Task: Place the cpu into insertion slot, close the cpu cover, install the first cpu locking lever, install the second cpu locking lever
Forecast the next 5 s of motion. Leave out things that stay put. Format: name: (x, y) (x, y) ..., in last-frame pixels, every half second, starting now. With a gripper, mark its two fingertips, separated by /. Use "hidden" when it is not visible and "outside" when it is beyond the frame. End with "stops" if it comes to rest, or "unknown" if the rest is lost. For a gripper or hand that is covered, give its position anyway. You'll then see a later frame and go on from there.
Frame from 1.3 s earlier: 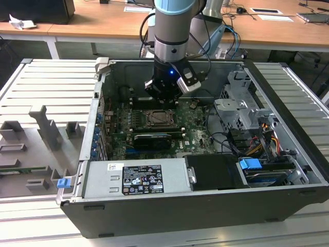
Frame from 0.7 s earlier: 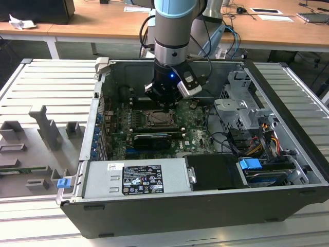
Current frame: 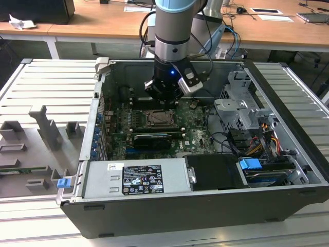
gripper: (166, 111)/(166, 111) (166, 113)/(166, 113) (167, 113)/(167, 113) (167, 115)/(167, 115) (167, 120)/(167, 121) (159, 122)/(159, 122) (156, 124)/(156, 124) (156, 126)/(156, 126) (156, 127)/(156, 127) (155, 129)/(155, 129) (152, 128)/(152, 128)

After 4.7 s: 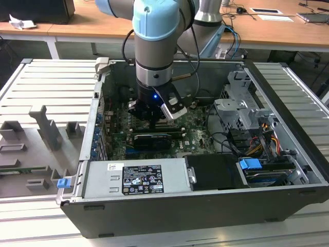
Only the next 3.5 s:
gripper: (153, 129)/(153, 129) (151, 128)/(151, 128) (148, 129)/(148, 129) (147, 129)/(147, 129) (146, 129)/(146, 129) (146, 129)/(145, 129) (145, 128)/(145, 128) (145, 124)/(145, 124)

